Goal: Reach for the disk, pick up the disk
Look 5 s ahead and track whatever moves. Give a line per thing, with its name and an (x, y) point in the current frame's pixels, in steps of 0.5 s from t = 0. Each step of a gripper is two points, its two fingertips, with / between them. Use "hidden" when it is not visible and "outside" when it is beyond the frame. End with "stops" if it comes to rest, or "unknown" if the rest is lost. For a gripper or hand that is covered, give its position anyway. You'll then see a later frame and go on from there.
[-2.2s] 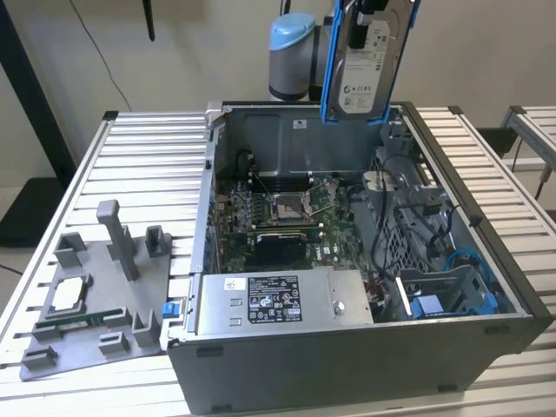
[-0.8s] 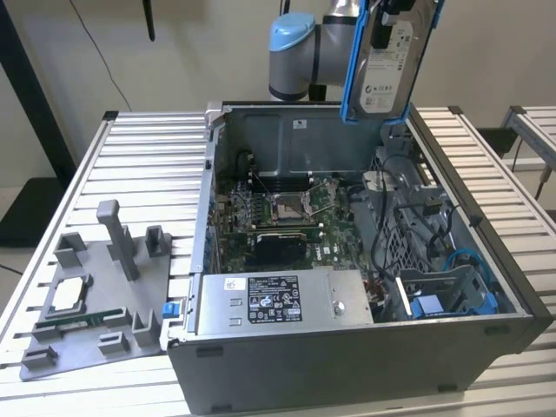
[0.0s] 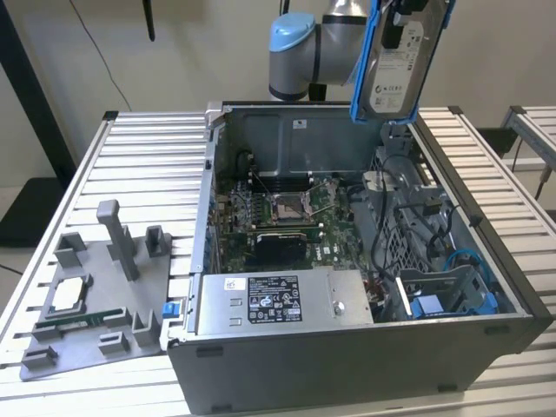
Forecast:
hard drive in blue caddy: (399, 50) (400, 50) (400, 50) (403, 53) (406, 56) (410, 60) (414, 63) (418, 67) (422, 70) (426, 73) (430, 78)
black robot gripper: (390, 47)/(387, 40) (391, 47)/(388, 40) (392, 47)/(389, 40) (394, 49)/(391, 42) (396, 53)/(393, 45) (399, 56)/(396, 49) (403, 59)/(400, 51) (407, 61)/(404, 54) (411, 64)/(407, 56) (414, 66)/(411, 59) (419, 71)/(415, 63)

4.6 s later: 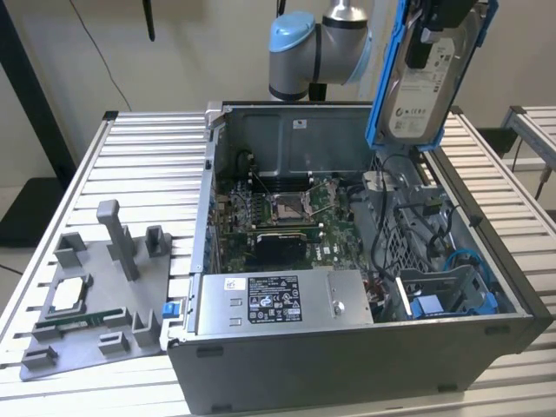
hard drive in blue caddy: (427, 74) (431, 79) (436, 84) (443, 92) (450, 100) (456, 107) (463, 117) (471, 128) (478, 139) (487, 151) (496, 166)
black robot gripper: (415, 67)/(412, 59) (420, 72)/(416, 64) (424, 78)/(421, 70) (430, 86)/(426, 77) (437, 94)/(433, 85) (443, 102)/(439, 93) (451, 112)/(446, 102) (461, 124)/(455, 113) (470, 136)/(464, 125) (480, 149)/(473, 137) (491, 167)/(484, 154)

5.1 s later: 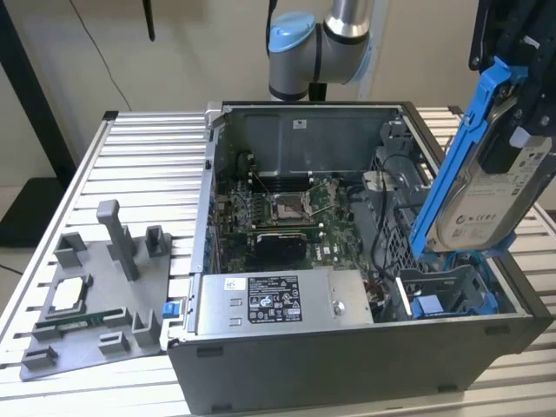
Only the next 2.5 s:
hard drive in blue caddy: (498, 169) (503, 173) (506, 176) (505, 179) (504, 183) (504, 185)
black robot gripper: (493, 170)/(486, 157) (500, 174)/(492, 161) (503, 178)/(495, 165) (502, 181)/(494, 168) (501, 185)/(493, 172) (500, 187)/(493, 174)

